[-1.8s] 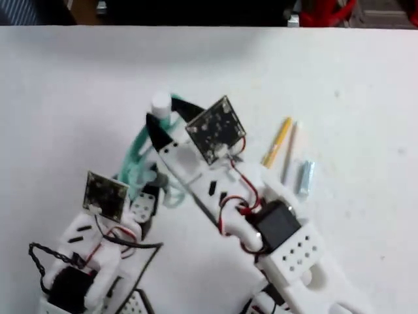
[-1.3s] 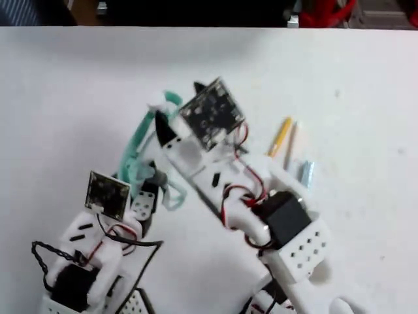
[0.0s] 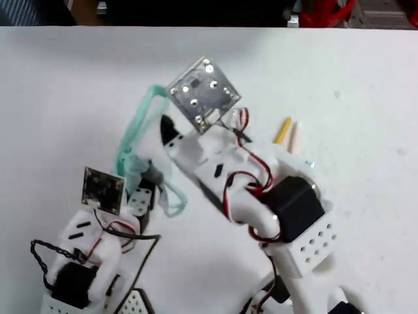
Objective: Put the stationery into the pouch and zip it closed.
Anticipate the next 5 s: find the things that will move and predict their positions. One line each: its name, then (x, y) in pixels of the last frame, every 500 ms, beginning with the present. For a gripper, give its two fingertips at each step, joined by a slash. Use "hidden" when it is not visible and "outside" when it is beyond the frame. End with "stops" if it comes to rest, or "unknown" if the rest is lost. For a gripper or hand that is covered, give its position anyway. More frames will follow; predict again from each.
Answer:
translucent pouch with teal zipper: (150, 145) (158, 144) (166, 144) (170, 143) (170, 143) (170, 144) (171, 144) (171, 145) (170, 145) (165, 145) (165, 145)
red and black pen: hidden hidden (259, 195) (259, 193) (259, 190) (230, 143) (201, 96) (172, 50) (176, 71) (182, 111) (178, 109)
left gripper: (134, 160)/(151, 160) (142, 159)/(160, 157) (150, 157)/(169, 155) (153, 156)/(172, 154) (153, 156)/(172, 154) (154, 157)/(173, 155) (154, 157)/(173, 155) (155, 157)/(174, 156) (152, 158)/(180, 160) (148, 159)/(168, 158) (148, 159)/(168, 158)
right gripper: (163, 115)/(200, 90) (199, 143)/(229, 122) (235, 170)/(259, 155) (250, 183)/(269, 171) (251, 187)/(266, 178) (222, 141)/(236, 132) (193, 95)/(206, 87) (163, 48)/(175, 41) (168, 74)/(179, 67) (177, 91)/(186, 86) (174, 88)/(185, 82)

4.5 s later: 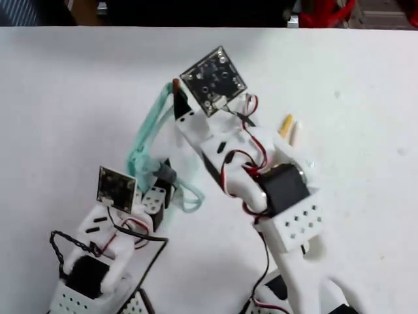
red and black pen: (182, 111) (178, 109) (177, 112) (177, 114) (177, 117) (178, 123) (180, 140) (181, 144) stops
right gripper: (177, 91)/(186, 86) (174, 88)/(185, 82) (165, 82)/(176, 78) (161, 82)/(175, 78) (161, 87)/(179, 81) (167, 90)/(188, 83) (194, 83)/(220, 76) (285, 107)/(310, 105) (276, 126)/(300, 126) (281, 130)/(300, 130) (275, 129)/(291, 128)

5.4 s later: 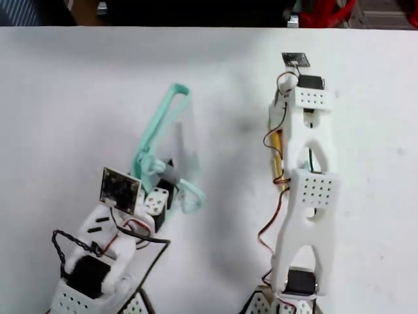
pale pink and lavender pen: (287, 157) (287, 126) (230, 79) (181, 62) (170, 86) hidden hidden (178, 148) (177, 148) (177, 148) hidden
yellow pen: (278, 155) (276, 153) hidden hidden hidden hidden hidden (276, 153) (276, 153) (278, 154) (265, 127)
left gripper: (151, 160)/(172, 159) (151, 161)/(182, 163) stops
right gripper: (279, 132)/(289, 130) (280, 94)/(291, 92) (218, 36)/(237, 32) (174, 15)/(193, 12) (160, 53)/(178, 52) (155, 85)/(176, 82) (171, 88)/(200, 84) (249, 101)/(276, 98) (262, 126)/(287, 124) (270, 136)/(284, 134) (257, 108)/(269, 106)

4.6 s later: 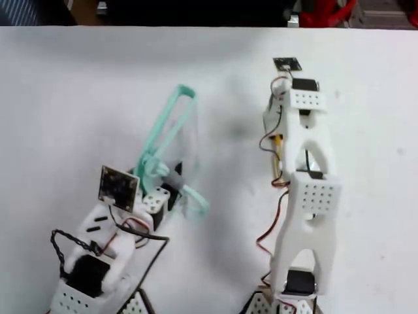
yellow pen: (278, 154) (262, 121) (242, 127) (202, 92) (181, 80) (173, 82) (165, 85) (156, 105) hidden hidden hidden
right gripper: (272, 137)/(283, 135) (254, 101)/(266, 99) (225, 108)/(240, 101) (186, 79)/(203, 72) (167, 69)/(183, 62) (161, 72)/(176, 66) (154, 74)/(168, 69) (145, 96)/(159, 92) (189, 92)/(229, 78) (306, 130)/(344, 129) (324, 164)/(352, 168)

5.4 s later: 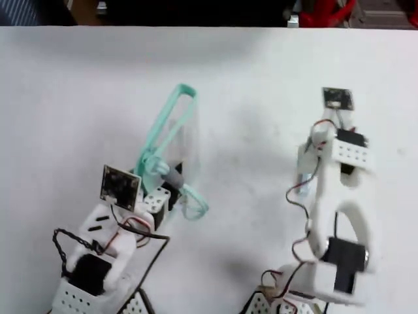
light blue eraser: (306, 179) (306, 179) (302, 146) (240, 98) (203, 86) (183, 99) (168, 109) hidden hidden hidden hidden
left gripper: (152, 160)/(182, 162) (152, 160)/(182, 162) (152, 160)/(182, 162) (152, 161)/(182, 163) (151, 161)/(181, 164) (150, 161)/(180, 164) (149, 161)/(179, 164) (147, 160)/(177, 163) (146, 160)/(175, 162) (146, 160)/(172, 162) (139, 163)/(165, 165)
right gripper: (303, 169)/(328, 173) (298, 171)/(315, 174) (295, 136)/(311, 138) (227, 90)/(250, 84) (187, 80)/(212, 72) (170, 96)/(192, 89) (157, 114)/(178, 106) (162, 144)/(183, 128) (163, 171)/(185, 147) (148, 180)/(168, 152) (153, 168)/(167, 153)

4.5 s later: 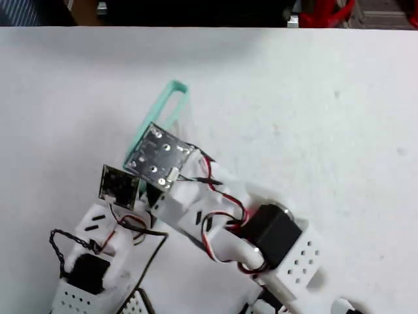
translucent pouch with teal zipper: (163, 145) (164, 146) (165, 147) (166, 147) (169, 147) (171, 148) (176, 141) (178, 139) stops
left gripper: (146, 160)/(172, 162) (139, 163)/(165, 165) (134, 157)/(159, 160) (135, 151)/(157, 154) (138, 151)/(158, 151) (141, 150)/(159, 148) (147, 154)/(163, 153) (149, 155)/(164, 155) (149, 156)/(164, 156) (151, 160)/(165, 160) (151, 161)/(166, 162)
right gripper: (148, 180)/(168, 152) (153, 168)/(167, 153) (159, 161)/(168, 152) (162, 142)/(170, 135) (163, 113)/(171, 107) (165, 85)/(172, 80) (186, 64)/(193, 59) (196, 49)/(204, 45) (202, 45)/(210, 41) (224, 48)/(257, 40) (175, 85)/(216, 79)

